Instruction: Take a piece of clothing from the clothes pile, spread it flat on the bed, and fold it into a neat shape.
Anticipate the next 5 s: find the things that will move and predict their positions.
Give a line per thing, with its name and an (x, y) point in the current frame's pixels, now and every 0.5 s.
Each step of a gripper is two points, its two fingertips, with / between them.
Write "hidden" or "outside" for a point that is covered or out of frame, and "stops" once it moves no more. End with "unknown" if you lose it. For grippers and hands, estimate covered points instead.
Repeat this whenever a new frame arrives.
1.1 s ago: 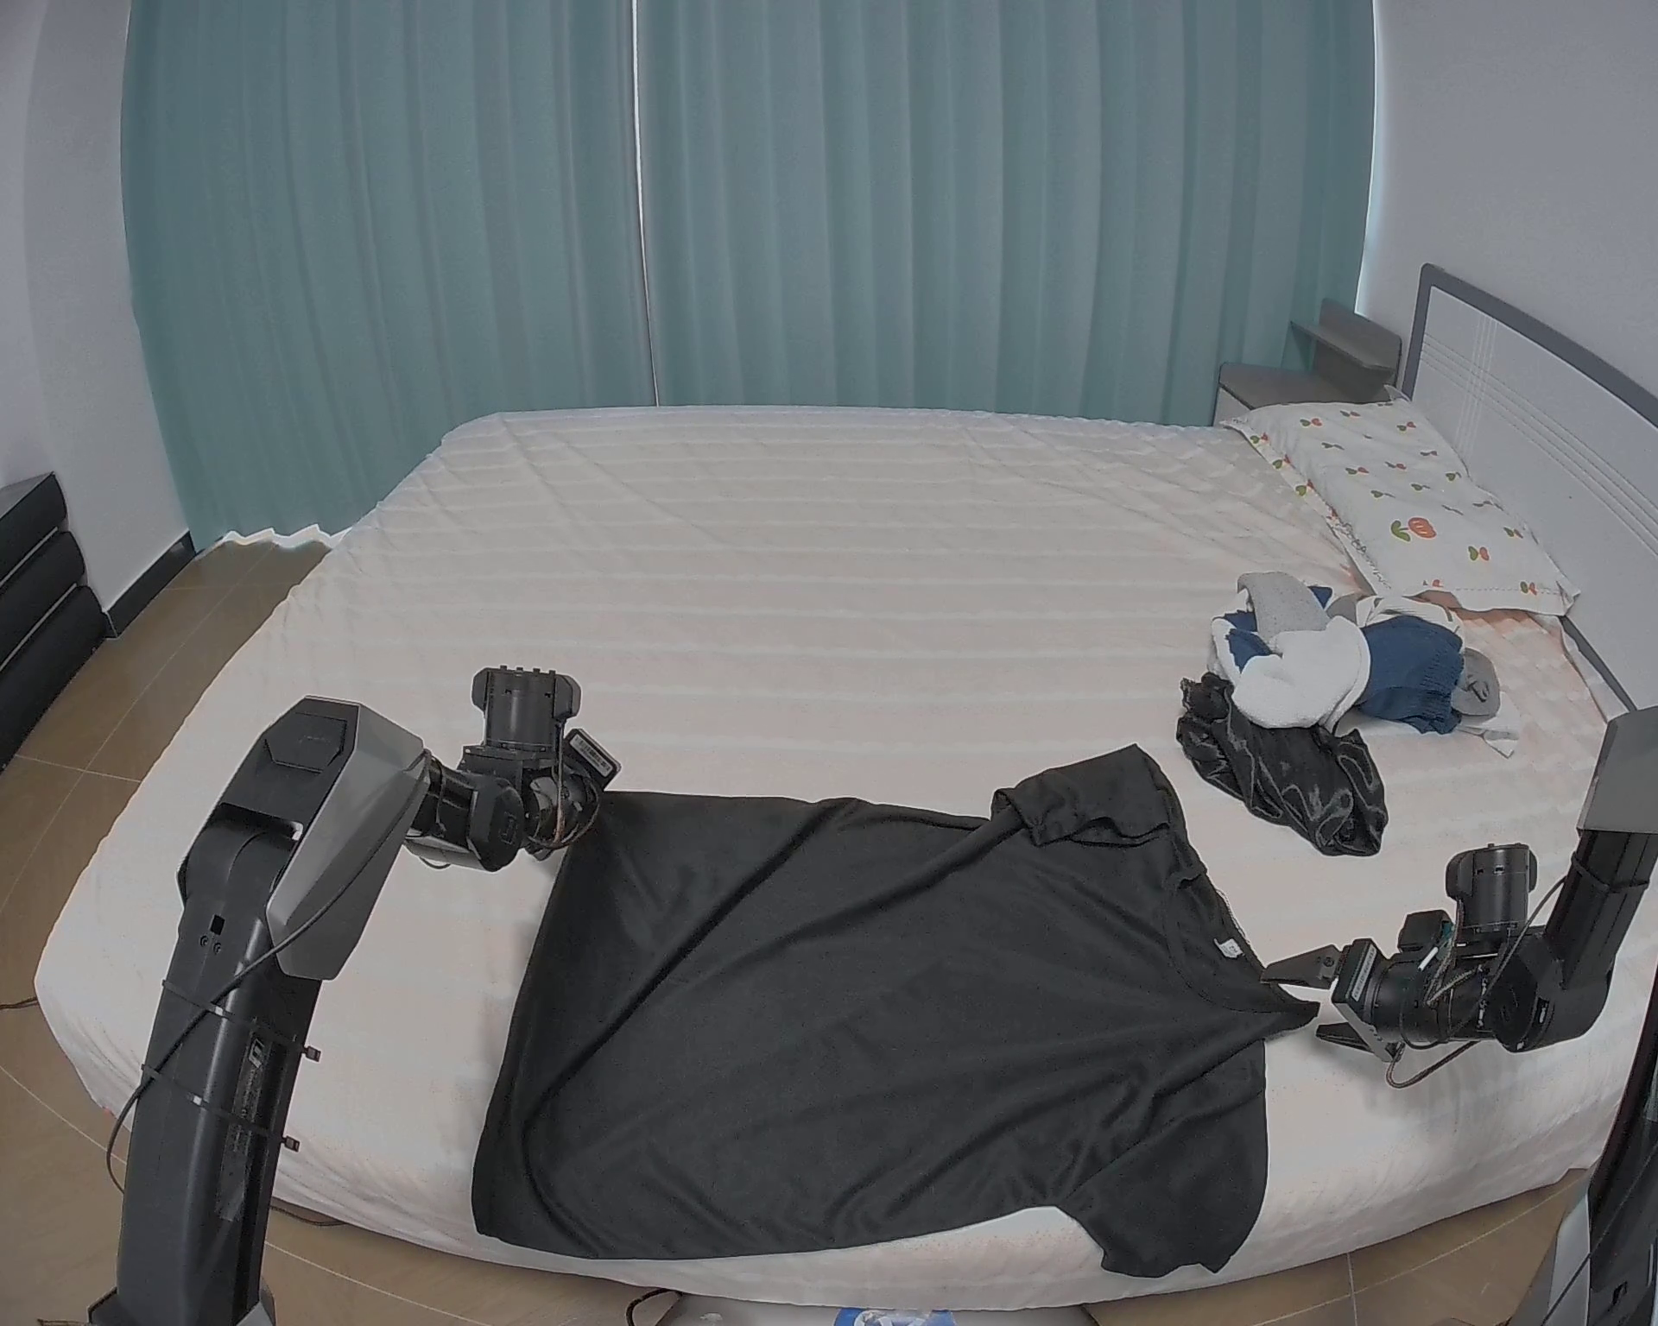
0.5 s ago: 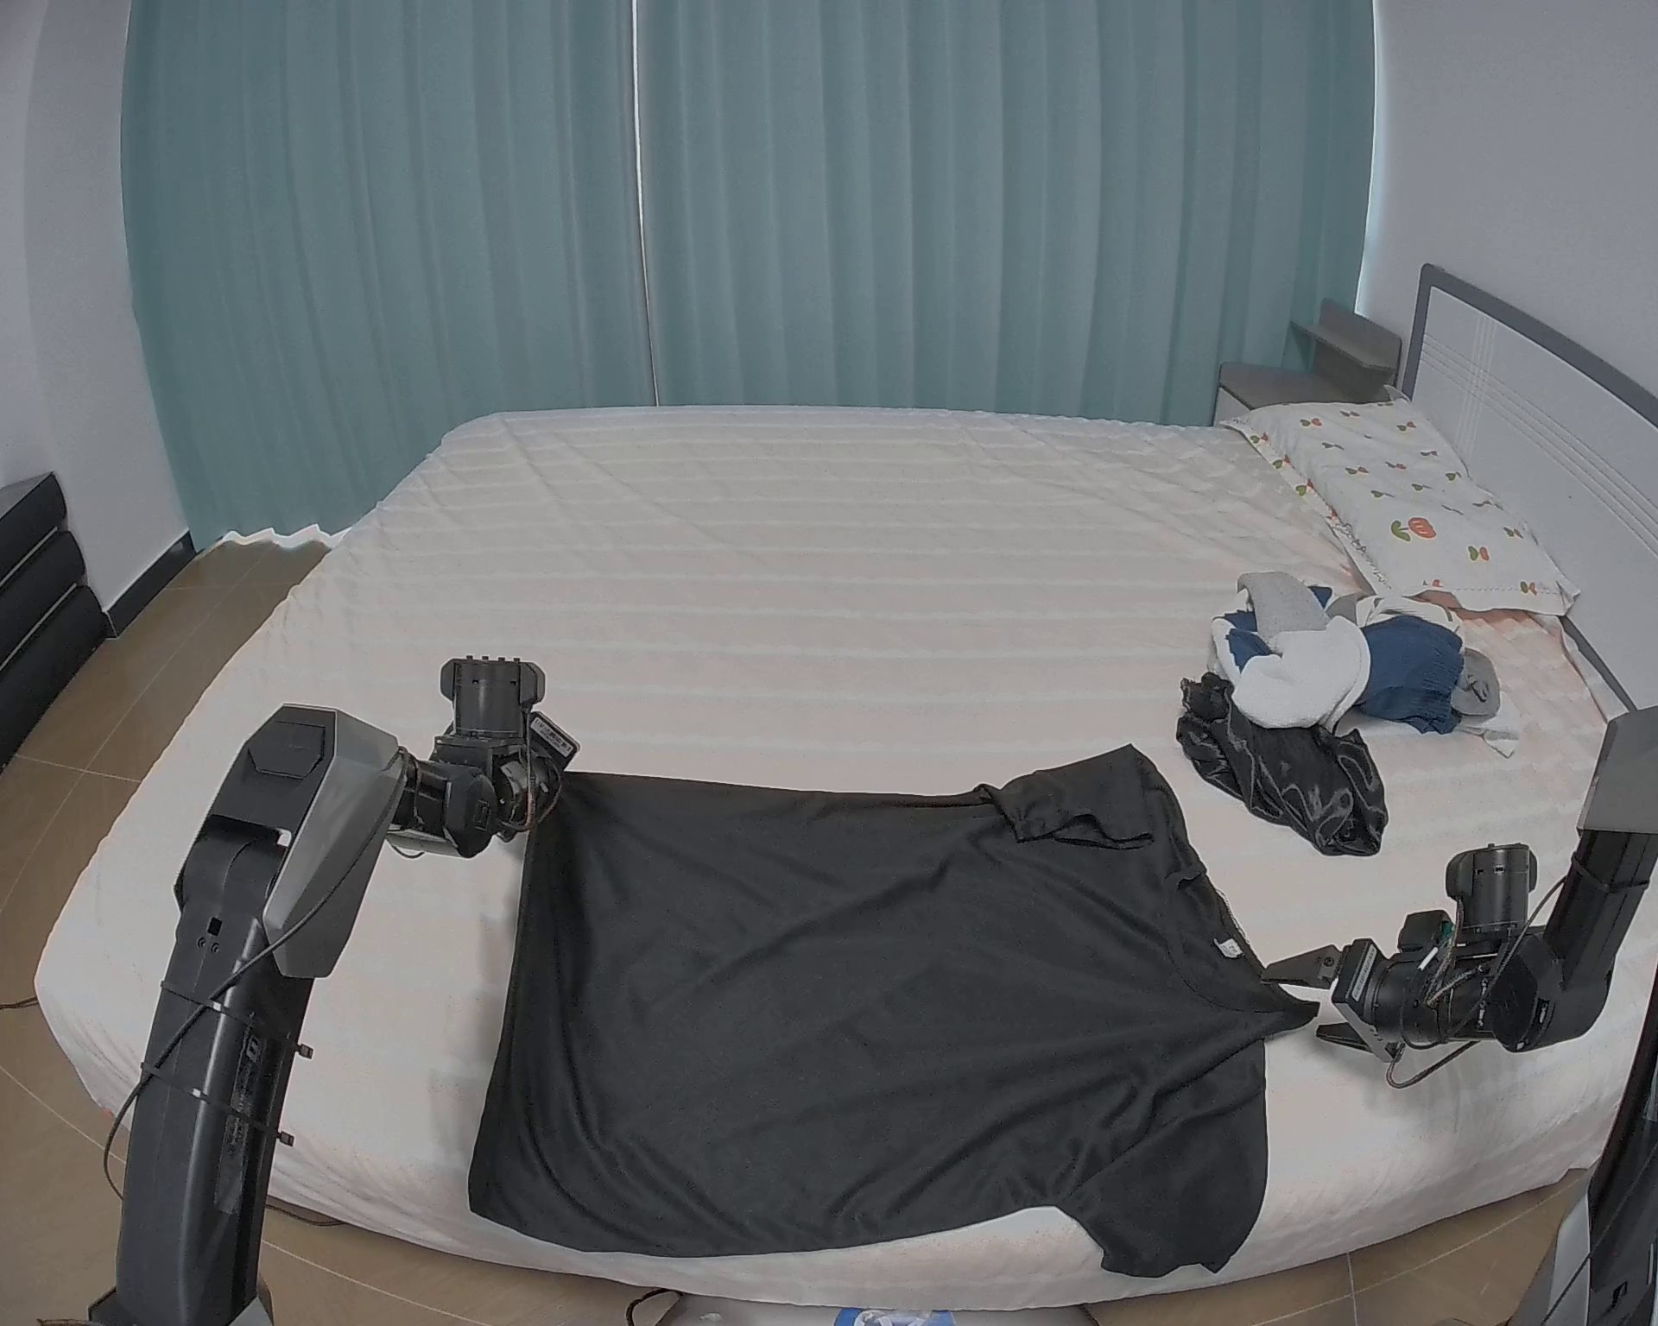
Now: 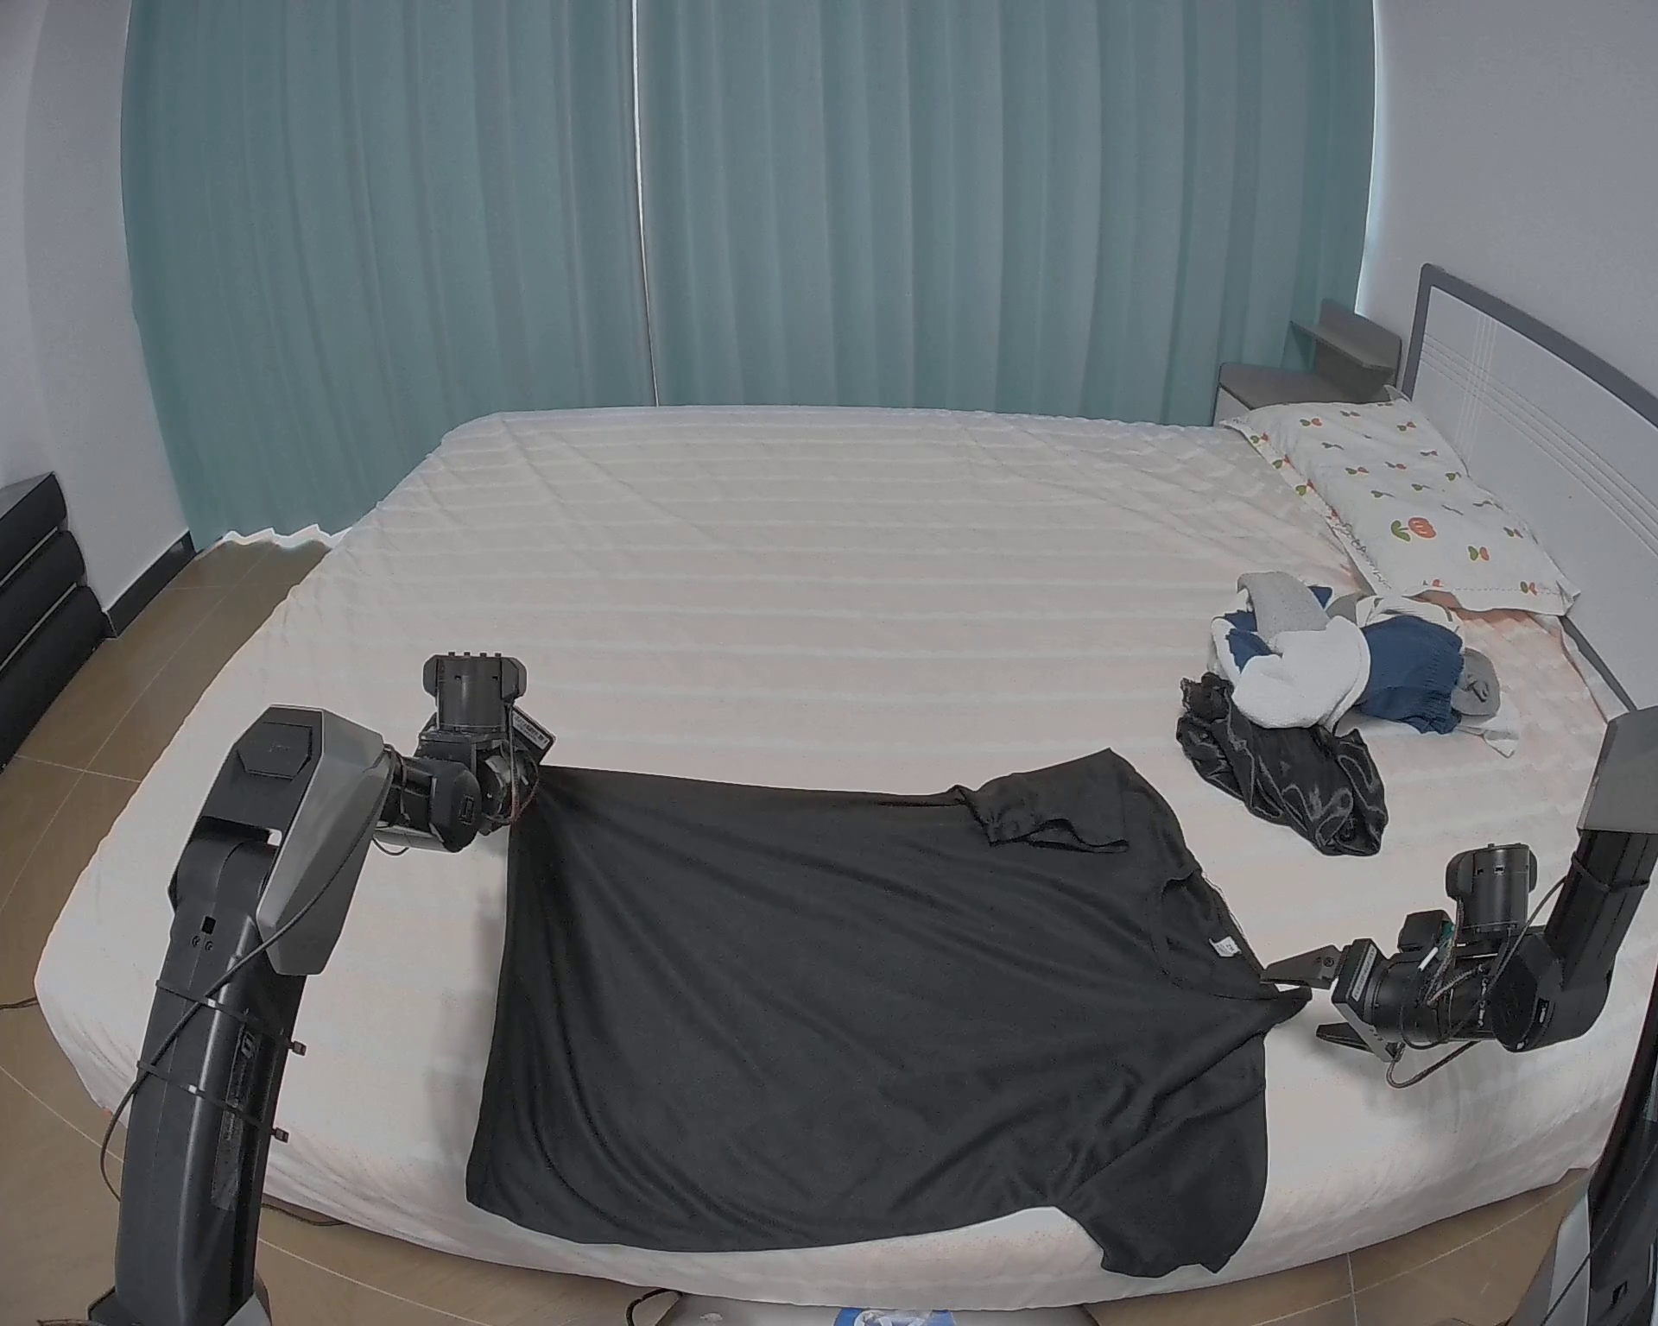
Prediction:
robot's left gripper: (512, 760)/(515, 755) (501, 765)/(504, 761) (491, 756)/(496, 749) (479, 802)/(523, 720) (507, 822)/(541, 729) (512, 814)/(543, 716) stops
robot's right gripper: (1271, 966)/(1323, 1021) (1271, 967)/(1323, 1022) (1271, 968)/(1323, 1022) (1266, 892)/(1312, 958) (1125, 745)/(1187, 818) (1024, 771)/(1096, 837) (1002, 802)/(1073, 863) (984, 793)/(1054, 854) (1017, 711)/(1075, 783) (1044, 620)/(1090, 695) (1046, 684)/(1104, 749)

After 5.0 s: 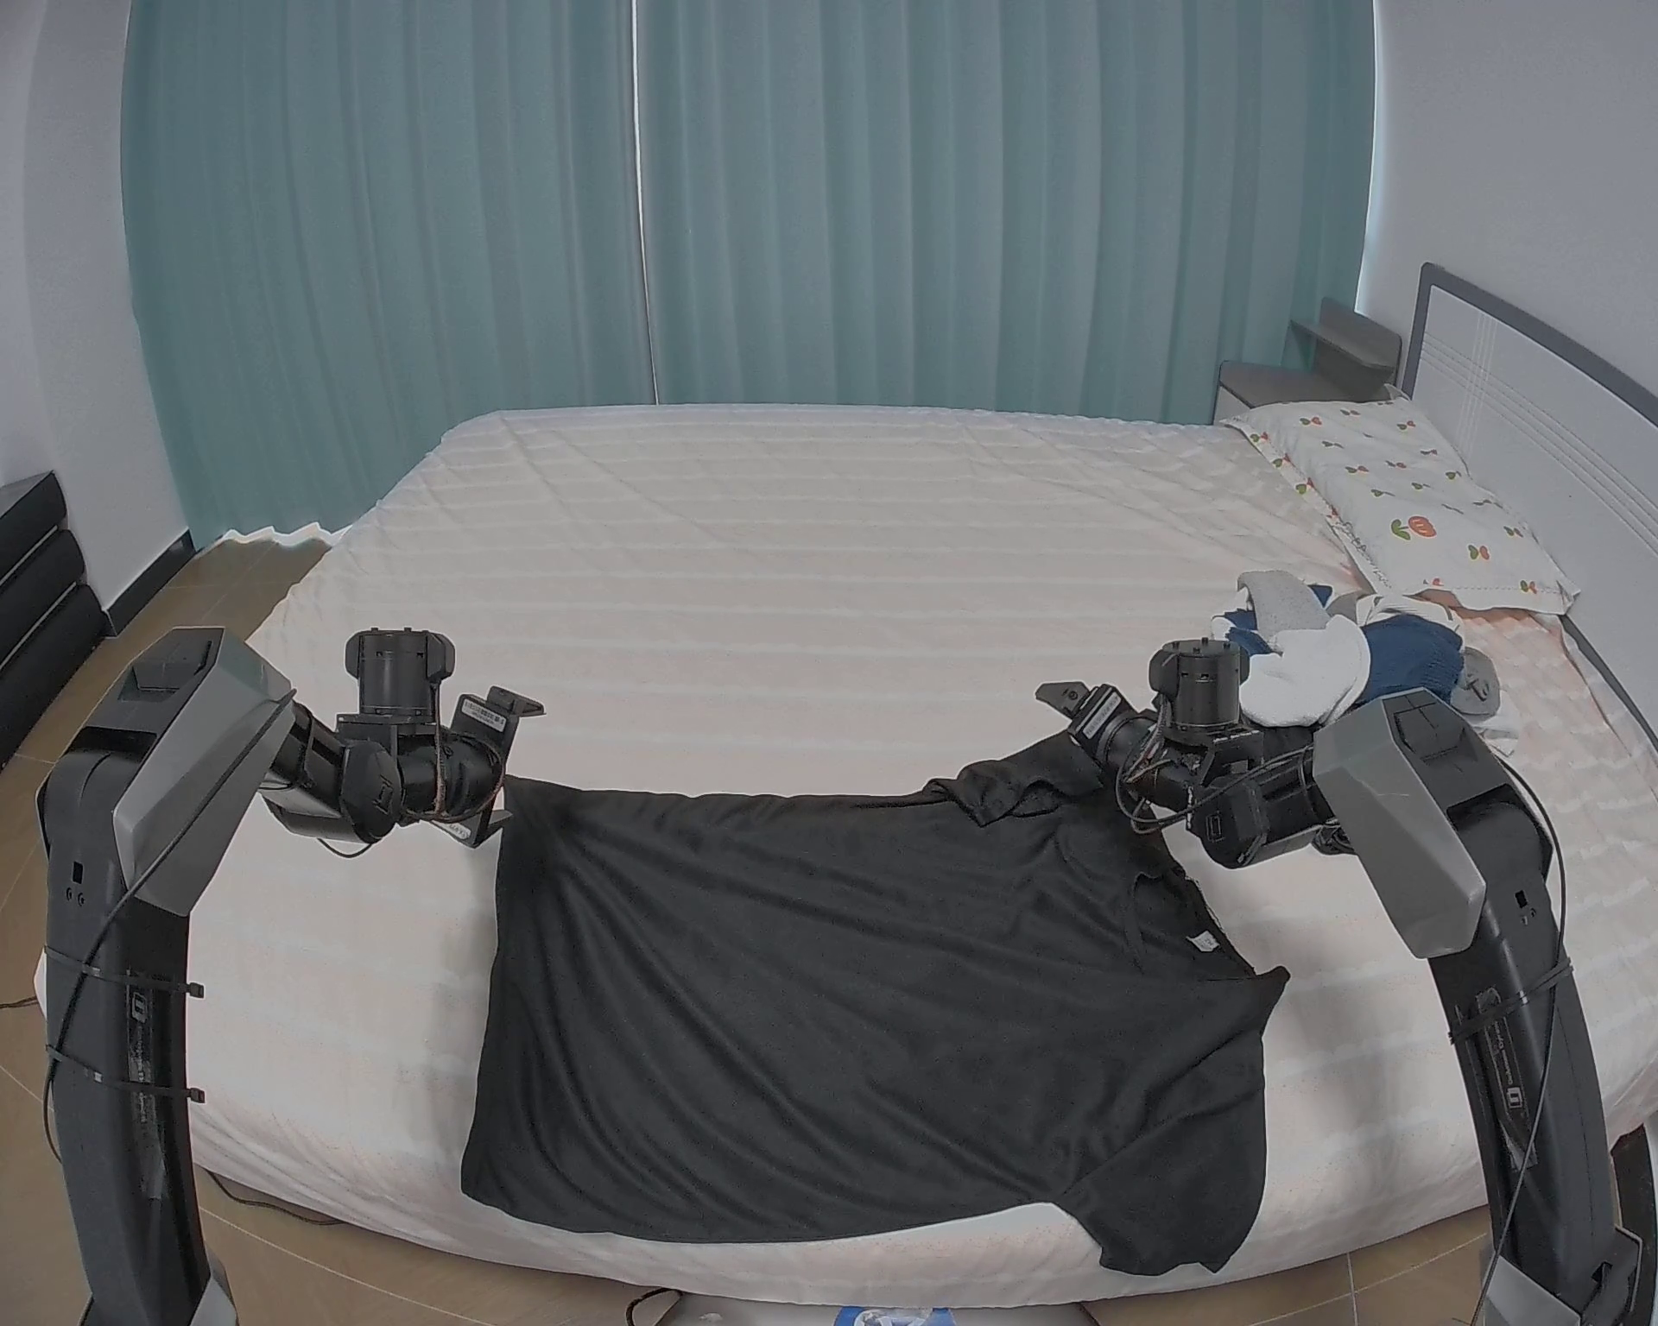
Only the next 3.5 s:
robot's right gripper: (1046, 684)/(1104, 749) (1000, 738)/(1065, 805) (972, 745)/(1040, 809) (969, 712)/(1030, 776) (1005, 584)/(1057, 641) (990, 658)/(1050, 711) (1069, 663)/(1133, 713) (1071, 712)/(1136, 757)

